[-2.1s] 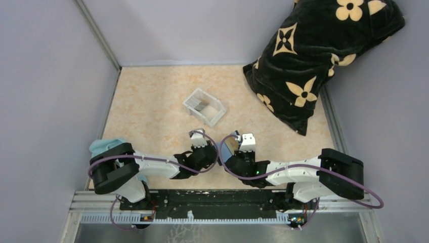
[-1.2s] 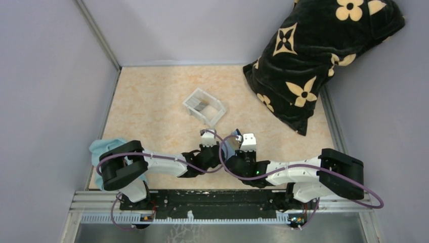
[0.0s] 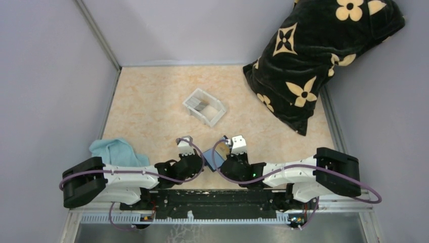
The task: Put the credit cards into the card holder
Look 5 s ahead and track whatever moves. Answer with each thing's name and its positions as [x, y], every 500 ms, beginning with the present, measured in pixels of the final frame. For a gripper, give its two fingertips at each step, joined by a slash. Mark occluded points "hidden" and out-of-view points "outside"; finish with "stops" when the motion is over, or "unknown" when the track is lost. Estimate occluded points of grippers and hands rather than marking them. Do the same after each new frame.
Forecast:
navy blue card holder: [217, 154] [215, 154] [210, 155] [207, 156] [206, 156] [207, 154] [208, 153] [207, 151] [206, 149] [208, 151] [209, 153]
robot's left gripper: [205, 160]/[205, 160] [205, 155]/[205, 155] [204, 155]/[204, 155] [197, 159]/[197, 159] [196, 158]/[196, 158] [196, 156]/[196, 156] [196, 154]/[196, 154] [197, 152]/[197, 152] [197, 150]/[197, 150] [199, 149]/[199, 149] [199, 153]/[199, 153]
robot's right gripper: [234, 153]/[234, 153] [225, 155]/[225, 155] [215, 162]/[216, 162] [211, 169]/[214, 167] [208, 173]/[215, 168] [216, 154]/[220, 152] [213, 150]/[220, 148] [208, 152]/[216, 152] [203, 149]/[210, 149] [207, 155]/[208, 155] [208, 157]/[209, 157]

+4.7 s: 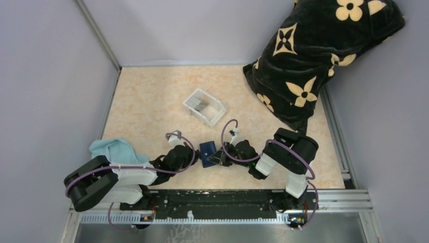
navy blue card holder: [208, 154] [210, 152] [212, 148] [218, 140] [224, 135] [224, 150] [223, 171] [225, 182] [223, 185] stops
robot's left gripper: [199, 152]/[199, 152] [200, 153]/[201, 153] [197, 153]/[199, 152] [195, 153]/[198, 152] [192, 155]/[195, 153] [190, 151]/[198, 149] [197, 145]/[209, 149] [210, 154]/[217, 163] [216, 169]/[218, 176] [219, 175]/[219, 177] [219, 178]/[219, 179]
robot's right gripper: [208, 157]/[209, 158] [210, 157]/[210, 157] [211, 152]/[212, 153] [214, 154]/[215, 154] [228, 139]/[229, 139] [226, 155]/[227, 155] [227, 178]/[228, 177] [229, 189]/[230, 189] [228, 190]/[228, 189] stops

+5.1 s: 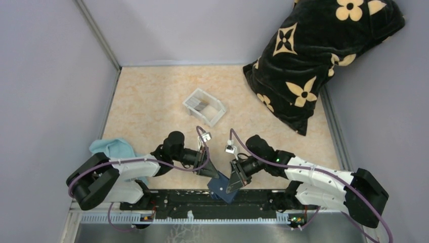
navy blue card holder: [223, 187] [225, 163] [222, 157] [220, 155] [211, 161] stops
robot's left gripper: [220, 176]/[220, 176] [220, 152]/[221, 152] [212, 150]/[212, 150] [209, 155]/[209, 154] [199, 160]/[200, 159] [196, 163]/[201, 155] [192, 162]/[196, 155] [185, 164]/[188, 158] stops
robot's right gripper: [226, 190]/[227, 190] [225, 163]/[234, 159] [234, 152]/[246, 149] [229, 164]/[241, 157] [224, 165]/[237, 159] [222, 167]/[234, 160] [213, 174]/[225, 165] [210, 174]/[220, 166] [209, 173]/[216, 166] [211, 169]/[213, 167] [215, 168]/[215, 168]

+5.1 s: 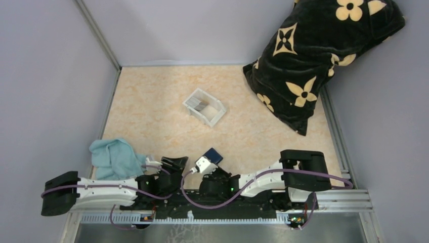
navy blue card holder: [209, 160] [215, 164] [219, 162] [222, 162] [223, 161] [224, 159] [224, 157] hidden hidden hidden [214, 153]
robot's left gripper: [184, 163]/[187, 157] [189, 158]/[194, 153] [205, 155]/[210, 154] [220, 157]/[220, 157] [224, 160]/[224, 160] [227, 159]/[227, 159] [227, 159]/[227, 159] [225, 158]/[225, 158] [219, 155]/[219, 155] [215, 154]/[215, 154] [214, 154]/[214, 154]
robot's right gripper: [216, 167]/[216, 167] [225, 163]/[225, 163] [230, 163]/[230, 162] [233, 161]/[234, 161] [239, 162]/[240, 162] [239, 160]/[244, 160] [240, 162]/[246, 160] [239, 162]/[244, 159] [233, 161]/[238, 158] [225, 161]/[231, 156] [221, 162]/[226, 155]

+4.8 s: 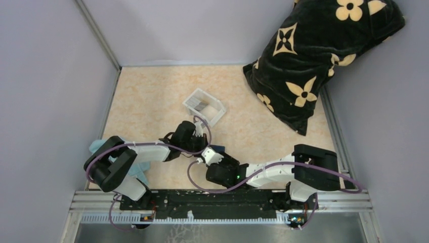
robot's left gripper: [215, 154]/[215, 154] [213, 154]/[213, 154] [212, 154]/[212, 154] [212, 154]/[212, 154] [213, 154]/[213, 154] [212, 154]/[212, 154] [212, 154]/[212, 154] [213, 154]/[213, 154] [214, 156]/[214, 156] [211, 145]/[213, 145] [203, 152]/[203, 152]
robot's right gripper: [223, 163]/[228, 156] [220, 161]/[224, 154] [221, 157]/[222, 156] [220, 156]/[221, 155] [220, 160]/[224, 155] [220, 160]/[223, 155] [221, 156]/[221, 156] [222, 155]/[222, 155] [224, 153]/[224, 153] stops

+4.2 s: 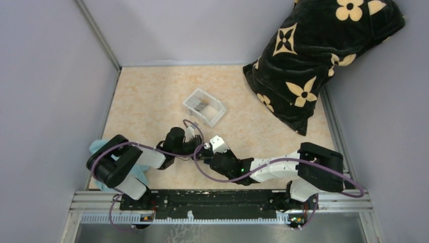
robot's left gripper: [215, 155]/[216, 154] [207, 146]/[208, 145] [205, 156]/[205, 156] [213, 159]/[213, 159] stops

